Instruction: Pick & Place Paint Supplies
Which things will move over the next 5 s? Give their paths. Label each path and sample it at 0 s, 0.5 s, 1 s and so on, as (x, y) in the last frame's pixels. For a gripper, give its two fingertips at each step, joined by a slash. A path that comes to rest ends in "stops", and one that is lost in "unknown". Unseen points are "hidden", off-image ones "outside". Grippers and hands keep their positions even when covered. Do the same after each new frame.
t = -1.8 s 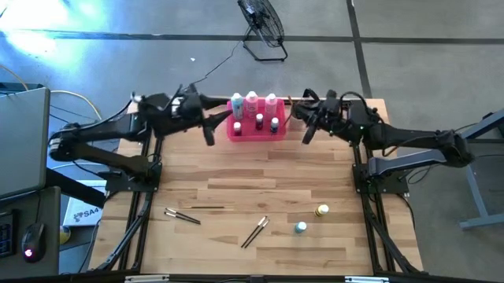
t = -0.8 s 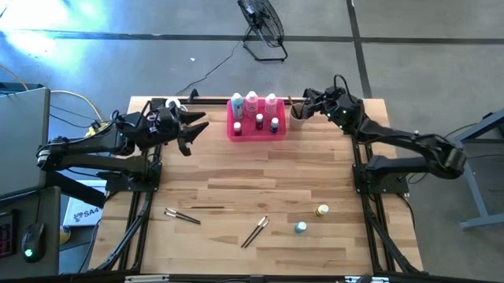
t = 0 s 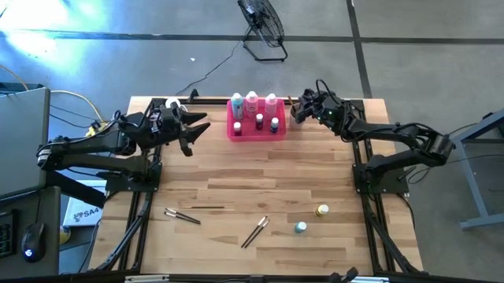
robot's left gripper: (207, 114)/(210, 123) (207, 114)/(210, 123) (208, 117)/(211, 125) (209, 118)/(211, 127) (212, 124)/(213, 133) (216, 130)/(217, 138) (221, 134)/(221, 142) stops
robot's right gripper: (299, 98)/(301, 97) (300, 93)/(307, 90) (322, 118)/(318, 113) (327, 128)/(322, 124) (325, 133)/(320, 130) (324, 147)/(318, 142) (320, 155)/(314, 149) (317, 151)/(312, 145) (317, 150)/(312, 145) (317, 152)/(312, 147) (315, 145)/(312, 140)

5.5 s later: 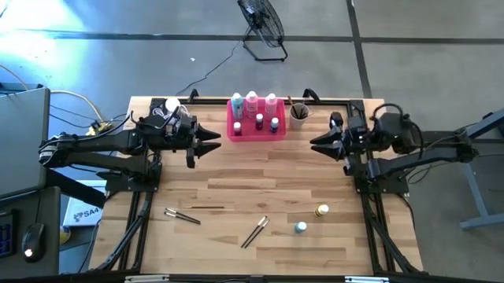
robot's right gripper: (312, 146)/(311, 142) (310, 153)/(310, 150) (310, 154)/(311, 151) (310, 153)/(310, 149) (305, 158)/(305, 156) (317, 164)/(317, 164) (328, 186)/(328, 186) (333, 199)/(333, 199) (333, 208)/(333, 208) (328, 210)/(328, 209) (327, 212)/(328, 204)

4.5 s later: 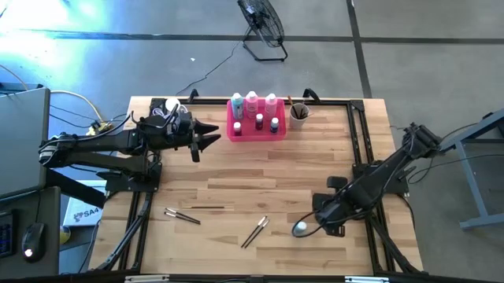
robot's right gripper: (328, 210)/(328, 209) (327, 212)/(328, 204) (331, 208)/(332, 202) (331, 210)/(332, 200) (326, 211)/(327, 200) (323, 213)/(325, 202) (323, 213)/(325, 202) (324, 211)/(325, 204) (325, 212)/(326, 205) (326, 212)/(327, 206) (320, 198)/(321, 192)

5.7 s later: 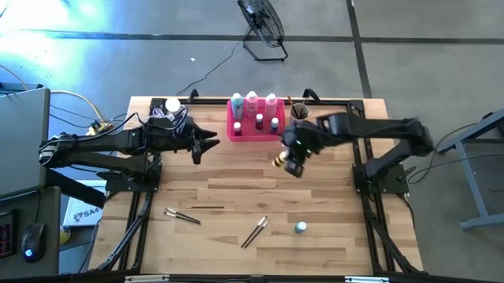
small yellow paint bottle: (280, 159) (265, 136) (262, 128) hidden hidden hidden hidden hidden hidden (264, 128) (264, 128)
robot's left gripper: (217, 134)/(220, 141) (216, 144)/(218, 151) (216, 144)/(218, 152) (216, 141)/(218, 148) (216, 140)/(218, 147) (216, 140)/(218, 147) (215, 140)/(218, 147) (215, 140)/(218, 147) (215, 140)/(218, 147) (215, 140)/(218, 147) (205, 131)/(208, 138)
robot's right gripper: (287, 158)/(289, 153) (266, 133)/(269, 128) (266, 124)/(269, 120) (264, 124)/(267, 119) (265, 126)/(267, 121) (266, 127)/(268, 122) (264, 128)/(267, 122) (264, 126)/(266, 121) (265, 118)/(267, 112) (266, 116)/(268, 113) (268, 119)/(268, 119)

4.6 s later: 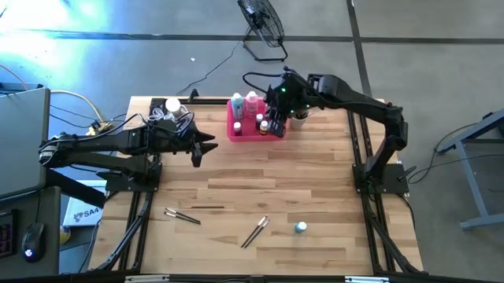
robot's left gripper: (215, 138)/(218, 145) (199, 131)/(202, 138) (184, 128)/(187, 135) (193, 135)/(196, 142) (196, 146)/(197, 152) (195, 154)/(196, 159) (209, 146)/(211, 153) (202, 158)/(204, 166) (192, 191)/(192, 193) (188, 203)/(188, 204) (187, 203)/(187, 203)
robot's right gripper: (266, 118)/(267, 115) (269, 120)/(269, 119) (276, 113)/(276, 113) (272, 121)/(272, 121) (267, 131)/(267, 131) (265, 141)/(265, 141) (265, 143)/(265, 143) (268, 148)/(268, 148) (270, 144)/(270, 144) stops

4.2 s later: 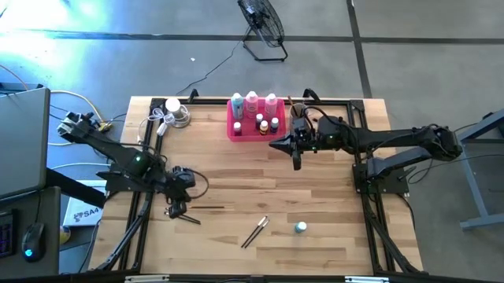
robot's left gripper: (190, 200)/(190, 201) (186, 203)/(187, 203) (187, 203)/(187, 203) (187, 199)/(187, 200) (184, 197)/(185, 202) (184, 194)/(186, 204) (185, 197)/(186, 208) (178, 202)/(178, 212) (183, 200)/(182, 211) (185, 202)/(184, 212) (186, 202)/(186, 207)

